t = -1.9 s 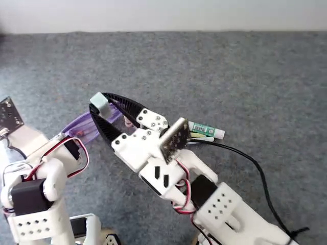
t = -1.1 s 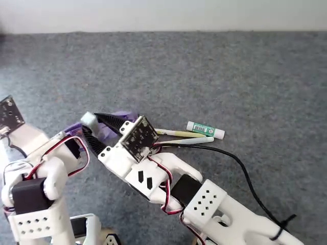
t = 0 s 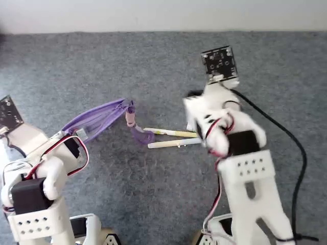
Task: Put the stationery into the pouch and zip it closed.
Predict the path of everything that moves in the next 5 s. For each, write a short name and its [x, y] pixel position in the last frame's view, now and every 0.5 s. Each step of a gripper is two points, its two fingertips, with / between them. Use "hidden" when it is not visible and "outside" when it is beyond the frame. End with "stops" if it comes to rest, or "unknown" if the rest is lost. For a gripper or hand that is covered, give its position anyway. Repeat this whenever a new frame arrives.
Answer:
green and white glue stick: [205, 130] [205, 130] [207, 128] [209, 125] [205, 121] [180, 113] [155, 104] [120, 95] [87, 98] [83, 104] [76, 115]
right gripper: [189, 94]/[194, 92] [197, 120]/[208, 116] [199, 122]/[210, 117] [201, 124]/[211, 119] [197, 124]/[208, 118] [170, 114]/[184, 109] [143, 105]/[160, 100] [107, 94]/[126, 87] [73, 96]/[90, 85] [67, 99]/[83, 85] [79, 106]/[89, 97]

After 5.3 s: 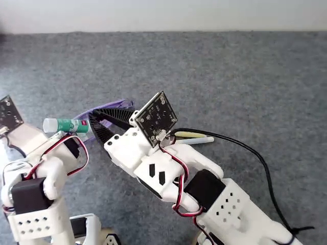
purple mesh zipper pouch: [97, 122] [93, 117] [92, 116] [93, 121] stops
green and white glue stick: [66, 126] [66, 125] [74, 124] [90, 123] [93, 121] [95, 120] stops
yellow pen: [175, 133] [175, 133] [175, 133] [175, 133] [175, 133] [175, 133] [175, 133] [176, 133] [179, 123] [185, 107] [148, 138]
right gripper: [89, 114]/[93, 111] [88, 117]/[91, 114] [91, 121]/[95, 118] [106, 125]/[110, 122] [131, 129]/[137, 123] [156, 133]/[164, 125] [166, 133]/[174, 126] [166, 131]/[172, 126] [170, 120]/[176, 116] [177, 103]/[183, 98] [143, 143]/[151, 134]

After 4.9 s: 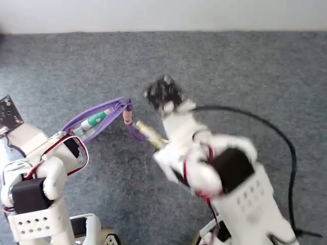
yellow pen: [160, 143] [102, 120] [86, 122] [86, 128] [88, 130] stops
pastel blue and cream pen: hidden [180, 146] [180, 146] [180, 146] [180, 146] [180, 146] [180, 145] [186, 146] [170, 131] [138, 104] [109, 91]
right gripper: [156, 149]/[163, 140] [92, 121]/[103, 111] [76, 121]/[86, 113] [120, 102]/[136, 96] [156, 102]/[175, 96] [161, 139]/[173, 130] [161, 144]/[168, 137] [171, 140]/[176, 135] [159, 120]/[167, 115] [128, 90]/[140, 85] [98, 77]/[112, 72]

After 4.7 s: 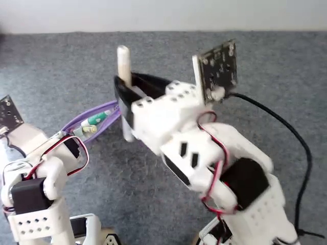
pastel blue and cream pen: [126, 93] [97, 90] [82, 94] [86, 111] [89, 128] [93, 124] stops
right gripper: [116, 78]/[130, 73] [86, 76]/[99, 72] [73, 86]/[87, 80] [86, 112]/[103, 103] [98, 139]/[118, 125] [100, 125]/[108, 120] [103, 115]/[107, 112] [116, 113]/[122, 109] [131, 121]/[142, 116] [128, 124]/[142, 117] [131, 119]/[143, 113]

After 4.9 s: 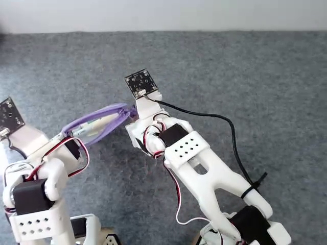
purple mesh zipper pouch: [95, 126] [95, 126] [94, 124] [93, 123] [94, 124] [95, 126] [97, 127] [96, 125] [96, 124] [106, 121] [121, 114]
pale rectangular eraser: [79, 133] [79, 133] [79, 133] [79, 133] [79, 133] [80, 133] hidden hidden hidden hidden [135, 130]
green and white glue stick: [93, 120] [93, 120] [93, 119] [93, 118] [94, 120] [96, 121] [97, 122] [103, 117] [108, 113] [122, 129] [135, 134]
yellow pen: [90, 133] [90, 133] [90, 132] [90, 131] [91, 132] [92, 134] [93, 134] hidden hidden hidden [129, 126]
pastel blue and cream pen: [95, 125] [95, 125] [95, 124] [94, 123] [95, 124] [98, 125] [100, 127] hidden hidden hidden [128, 120]
left gripper: [71, 135]/[75, 137] [71, 135]/[75, 137] [71, 135]/[75, 137] [71, 135]/[75, 137] [71, 135]/[74, 137] [68, 132]/[74, 133] [67, 135]/[82, 129] [69, 146]/[91, 139] [72, 156]/[99, 148] [78, 138]/[102, 130] [92, 127]/[115, 121]
right gripper: [132, 119]/[145, 113] [128, 117]/[138, 110] [127, 115]/[136, 108] [127, 114]/[137, 109] [130, 119]/[141, 113] [131, 119]/[142, 112] [134, 117]/[145, 110] [130, 109]/[140, 99] [126, 100]/[136, 88] [146, 107]/[156, 98] [163, 110]/[174, 103]

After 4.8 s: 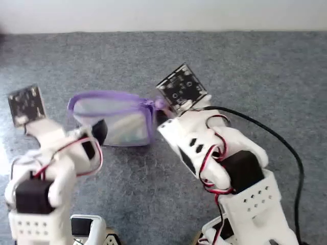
purple mesh zipper pouch: [112, 119] [136, 108] [160, 96] [178, 106] [194, 130] [197, 135] [197, 135] [197, 135] [197, 135] [194, 125] [181, 111]
pale rectangular eraser: [130, 135] [142, 121] [153, 107] [162, 105] [170, 112] [171, 113] [171, 113] [171, 113] [171, 113] [166, 110] [157, 107]
green and white glue stick: [131, 138] [140, 127] [150, 117] [159, 119] [167, 130] [169, 133] [169, 133] [169, 133] [169, 133] [164, 129] [154, 125]
yellow pen: [123, 131] [139, 119] [155, 108] [173, 115] [191, 134] [195, 137] [195, 137] [195, 137] [195, 137] [192, 130] [174, 121]
pastel blue and cream pen: [121, 124] [139, 114] [157, 104] [178, 111] [202, 129] [206, 133] [206, 133] [206, 133] [209, 134] [207, 125] [184, 112]
black and orange pen: hidden hidden [170, 86] [177, 95] [188, 110] [190, 113] [190, 113] [190, 113] [190, 113] [187, 106] [177, 97]
left gripper: [82, 127]/[104, 119] [108, 127]/[131, 123] [135, 126]/[159, 127] [140, 124]/[170, 125] [131, 122]/[170, 119] [111, 121]/[153, 113] [90, 122]/[131, 107] [68, 122]/[109, 101] [68, 122]/[109, 101] [68, 122]/[109, 101] [81, 124]/[123, 106]
right gripper: [157, 111]/[168, 104] [171, 108]/[182, 102] [185, 105]/[195, 100] [198, 110]/[209, 106] [211, 121]/[222, 117] [219, 135]/[231, 133] [225, 151]/[238, 150] [230, 166]/[245, 167] [233, 171]/[245, 174] [234, 163]/[245, 164] [212, 138]/[223, 134]

